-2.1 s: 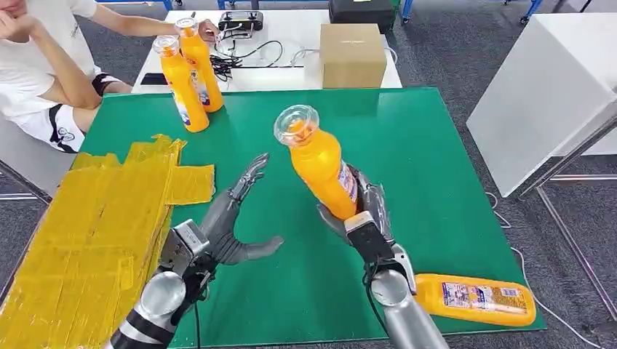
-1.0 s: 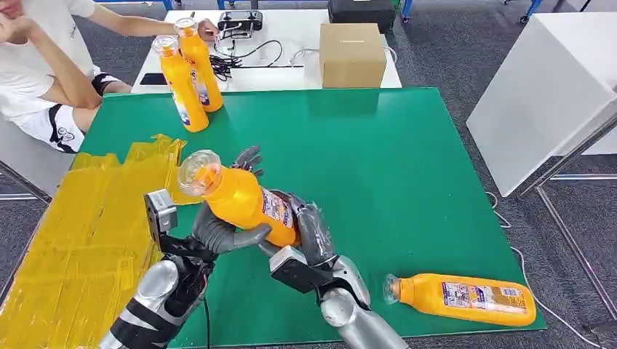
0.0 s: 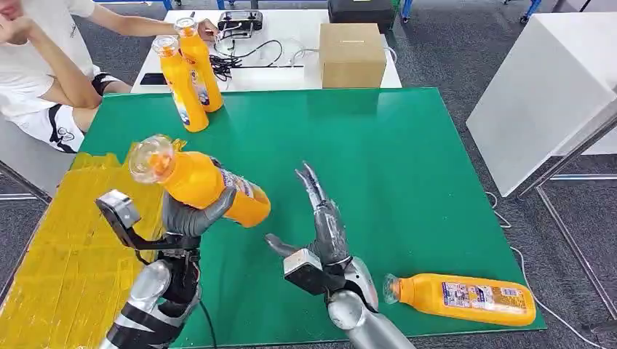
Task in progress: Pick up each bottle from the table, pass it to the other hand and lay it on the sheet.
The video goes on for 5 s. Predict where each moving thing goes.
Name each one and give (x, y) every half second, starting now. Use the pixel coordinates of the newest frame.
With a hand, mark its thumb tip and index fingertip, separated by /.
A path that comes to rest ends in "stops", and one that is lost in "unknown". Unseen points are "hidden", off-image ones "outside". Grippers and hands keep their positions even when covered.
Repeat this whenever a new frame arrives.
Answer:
orange detergent bottle: (202, 183) (168, 203) (151, 216) (152, 214) (155, 212) (156, 215) (158, 217) (158, 218) (157, 217) (155, 207) (156, 163)
orange detergent bottle: (463, 298) (463, 298) (463, 298) (463, 298) (463, 298) (463, 298) (463, 298) (463, 298) (461, 293) (450, 269) (437, 233)
left robot hand: (232, 189)/(212, 160) (194, 211)/(191, 183) (175, 226)/(181, 194) (177, 224)/(182, 191) (183, 217)/(175, 179) (190, 212)/(160, 164) (196, 206)/(146, 149) (200, 204)/(143, 142) (208, 205)/(154, 141) (217, 206)/(162, 143) (230, 212)/(185, 147)
right robot hand: (268, 237)/(299, 171) (342, 228)/(397, 161) (376, 225)/(440, 159) (378, 227)/(441, 163) (401, 243)/(450, 183) (439, 268)/(467, 212) (477, 294)/(483, 242) (485, 306)/(490, 257) (466, 308)/(480, 264) (454, 294)/(464, 253) (435, 264)/(454, 224)
human hand on the left: (10, 16)/(1, 24) (10, 18)/(1, 25) (10, 20)/(1, 27) (10, 20)/(1, 26) (10, 18)/(1, 25) (11, 17)/(1, 23) (11, 16)/(2, 22) (21, 16)/(12, 20) (72, 68)/(64, 66) (128, 193)/(118, 205) (137, 162)/(140, 179)

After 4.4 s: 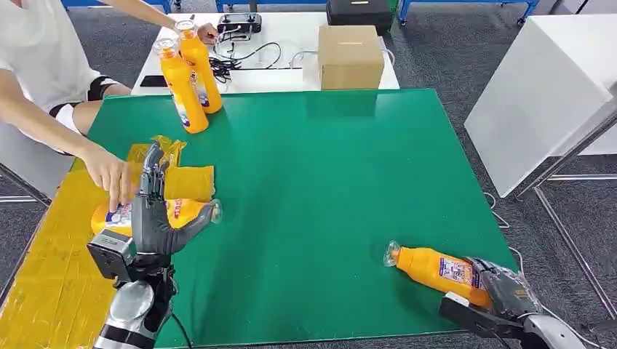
orange detergent bottle: (154, 216) (156, 171) (158, 127) (160, 99) stops
orange detergent bottle: (453, 276) (440, 240) (426, 204) (404, 166) (345, 164) (321, 169) (283, 184) (260, 191) (246, 195) (238, 193) (207, 179)
left robot hand: (214, 204)/(157, 143) (227, 211)/(180, 146) (240, 218)/(203, 149) (262, 222)/(240, 150) (271, 220)/(263, 148) (273, 220)/(266, 150) (271, 215)/(257, 154) (268, 217)/(260, 154) (263, 219)/(256, 161) (257, 211)/(237, 164) (232, 194)/(196, 151)
right robot hand: (458, 300)/(466, 258) (439, 270)/(456, 229) (420, 240)/(446, 201) (390, 203)/(426, 168) (335, 200)/(368, 162) (314, 204)/(344, 165) (282, 222)/(307, 176) (264, 232)/(284, 184) (253, 238)/(270, 190) (248, 250)/(269, 189) (259, 255)/(287, 185)
human hand on the left: (126, 200)/(114, 210) (135, 168)/(136, 185) (144, 137)/(158, 159) (118, 70)/(118, 68) (12, 3)/(2, 7) (10, 14)/(2, 18) stops

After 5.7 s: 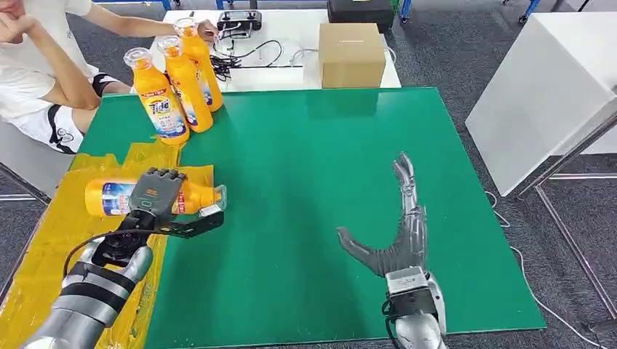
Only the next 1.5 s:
left robot hand: (177, 204)/(182, 173) (177, 212)/(187, 182) (183, 220)/(176, 173) (189, 227)/(165, 165)
right robot hand: (338, 229)/(396, 161) (349, 225)/(409, 158) (361, 235)/(419, 172) (373, 246)/(430, 185)

